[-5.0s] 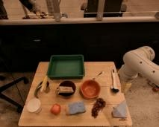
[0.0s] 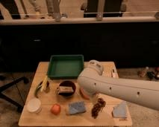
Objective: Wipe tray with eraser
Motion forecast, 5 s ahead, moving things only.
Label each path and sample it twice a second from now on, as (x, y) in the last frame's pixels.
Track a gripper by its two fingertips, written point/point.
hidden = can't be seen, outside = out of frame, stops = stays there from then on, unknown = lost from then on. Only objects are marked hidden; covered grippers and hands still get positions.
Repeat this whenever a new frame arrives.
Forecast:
robot's right gripper: (94, 103)/(82, 87) (92, 103)/(79, 87) (89, 101)/(76, 87) (87, 100)/(74, 86) (84, 99)/(71, 86) (79, 99)/(67, 87) (74, 96)/(64, 87) (74, 96)/(61, 84) (72, 94)/(60, 82) (70, 95)/(60, 81) (70, 95)/(62, 81)

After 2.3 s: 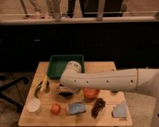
robot's right gripper: (81, 99)/(68, 87) (75, 99)/(63, 88) (75, 97)/(63, 86) (73, 94)/(60, 82) (71, 94)/(60, 81) (70, 95)/(61, 81) (70, 95)/(62, 81) (70, 94)/(63, 81) (70, 94)/(63, 81) (69, 94)/(63, 82) (69, 95)/(63, 83)

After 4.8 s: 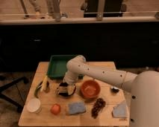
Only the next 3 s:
robot's right gripper: (69, 94)/(63, 82) (69, 95)/(63, 83) (69, 96)/(63, 84) (68, 94)/(63, 86) (66, 90)/(65, 89) (66, 90)/(66, 89) (66, 87)/(66, 86)

